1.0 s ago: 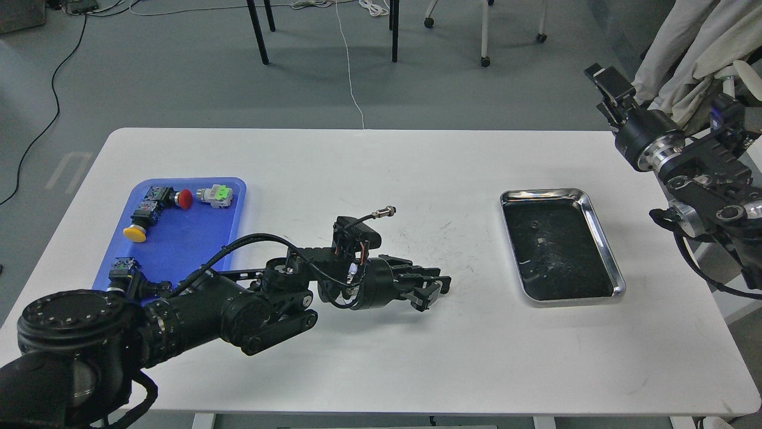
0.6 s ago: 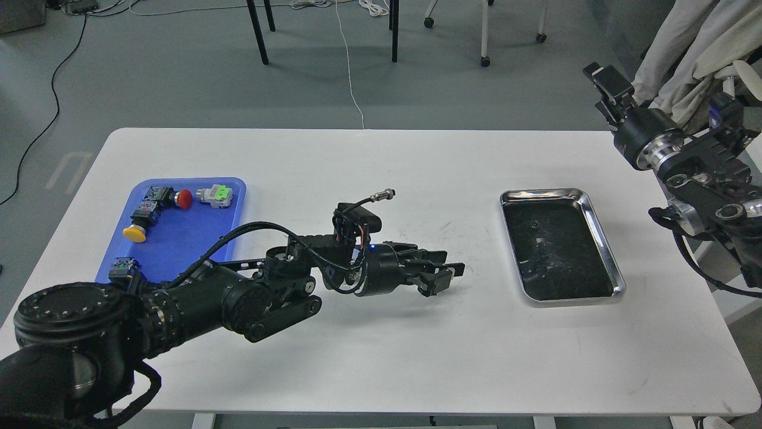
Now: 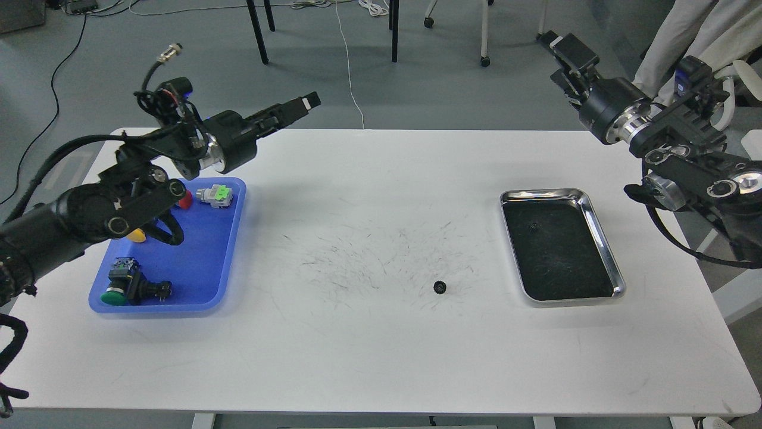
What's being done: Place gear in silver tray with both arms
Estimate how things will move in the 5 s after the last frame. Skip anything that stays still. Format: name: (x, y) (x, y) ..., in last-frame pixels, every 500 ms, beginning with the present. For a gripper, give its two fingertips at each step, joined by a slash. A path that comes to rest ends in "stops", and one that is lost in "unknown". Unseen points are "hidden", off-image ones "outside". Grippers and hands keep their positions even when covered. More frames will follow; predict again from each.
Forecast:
small black gear: (439, 287) (439, 287) (439, 287) (439, 287) hidden hidden (439, 287) (439, 287) (442, 285) (488, 228) (562, 241)
robot's left gripper: (309, 93)/(290, 103) (149, 68)/(145, 97) (102, 98)/(110, 134) (97, 110)/(106, 146) (98, 111)/(107, 147) (99, 113)/(108, 148) (97, 113)/(105, 149) (91, 108)/(101, 145) (90, 108)/(101, 145) (85, 110)/(95, 148) (85, 118)/(95, 155)
robot's right gripper: (542, 39)/(552, 73) (458, 106)/(489, 115) (434, 224)/(457, 193) (432, 283)/(449, 249) (427, 297)/(441, 267) (440, 302)/(449, 281) (432, 301)/(440, 283) (438, 297)/(442, 284) (446, 287)/(447, 285) (495, 213)/(495, 213) (566, 244)/(566, 243)

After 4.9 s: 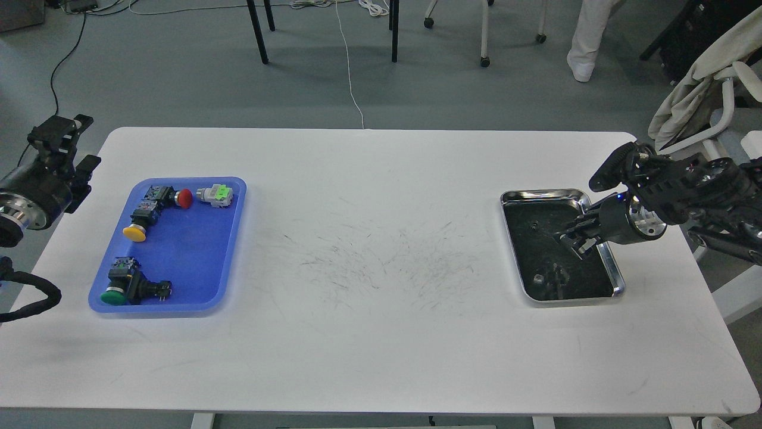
small black gear: (562, 238) (561, 255) (554, 260) (550, 260) (546, 261) stops
robot's left gripper: (85, 118)/(95, 155) (86, 120)/(96, 157) (86, 121)/(96, 158) (86, 121)/(96, 158) (84, 123)/(94, 160) (82, 121)/(93, 162) (73, 107)/(103, 152) (30, 88)/(84, 130) (62, 101)/(110, 144) (102, 100)/(135, 149) (86, 80)/(123, 129)
robot's right gripper: (563, 237)/(564, 236) (562, 254)/(563, 253) (556, 258)/(558, 255) (544, 257)/(559, 240) (525, 225)/(550, 204) (529, 135)/(563, 136) (604, 64)/(614, 102) (639, 64)/(623, 109) (621, 48)/(597, 95) (597, 49)/(570, 99) (574, 55)/(550, 104)

